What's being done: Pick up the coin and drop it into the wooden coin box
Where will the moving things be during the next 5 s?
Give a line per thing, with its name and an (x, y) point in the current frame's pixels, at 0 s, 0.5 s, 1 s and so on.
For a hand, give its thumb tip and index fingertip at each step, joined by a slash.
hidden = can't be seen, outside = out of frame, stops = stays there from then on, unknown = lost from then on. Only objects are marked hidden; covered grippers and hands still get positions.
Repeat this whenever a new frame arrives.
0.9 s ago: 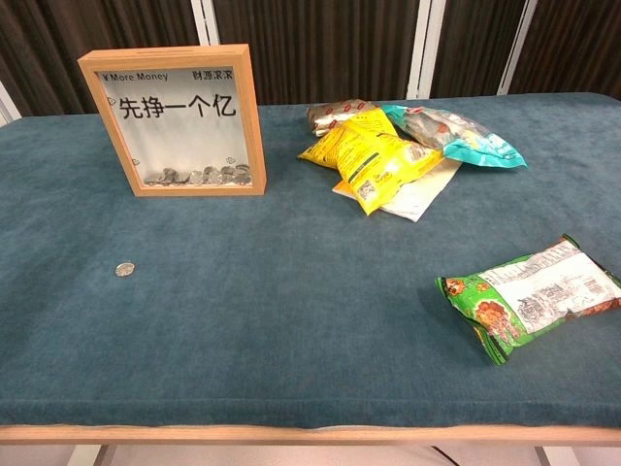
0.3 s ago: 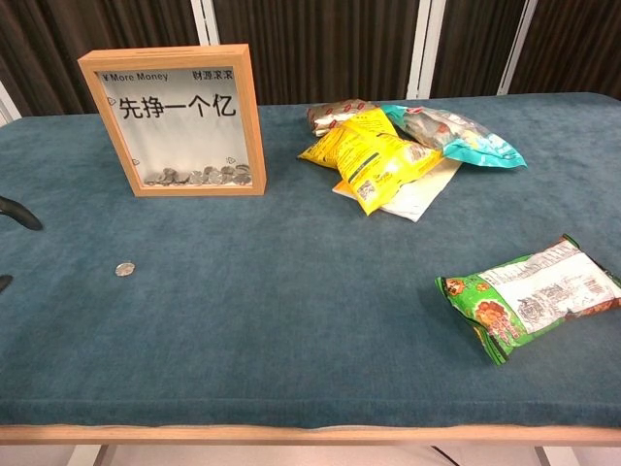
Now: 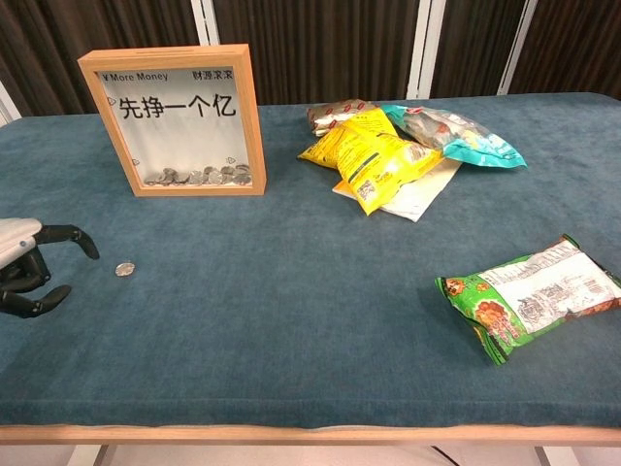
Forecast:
silver coin: (124, 269) (124, 269) (124, 269) (123, 265) (119, 267) (114, 272) (113, 270) (86, 205) (103, 88) (145, 23) (163, 19)
robot hand: (69, 288)/(96, 257) (113, 279)/(130, 249) (115, 286)/(128, 263) (115, 283)/(126, 263) (117, 276)/(121, 266) (117, 275)/(114, 270) (117, 273)/(112, 268) (92, 209)/(86, 203) (109, 94)/(103, 85) (150, 31)/(144, 21) (167, 25)/(162, 16)

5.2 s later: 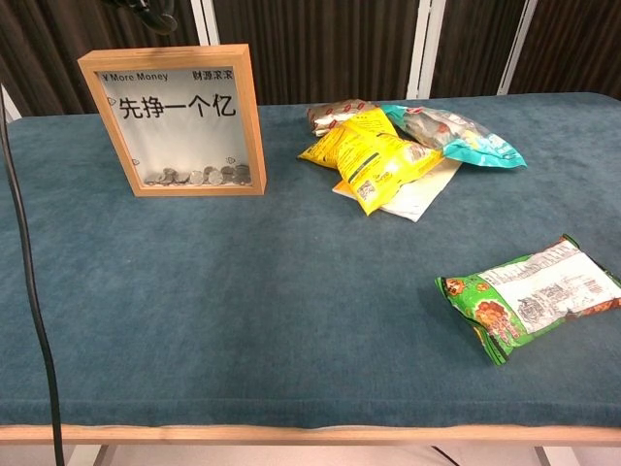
silver coin: (167, 22) (167, 34) (165, 37) (162, 42) (160, 45) (161, 44) (163, 43) hidden hidden (193, 178) (193, 178)
robot hand: (170, 28)/(166, 18) (169, 38)/(168, 30) (166, 41)/(167, 33) (163, 47)/(164, 37) (161, 50)/(162, 40) (160, 50)/(164, 40) (161, 49)/(167, 40) (159, 45)/(166, 44) outside outside outside

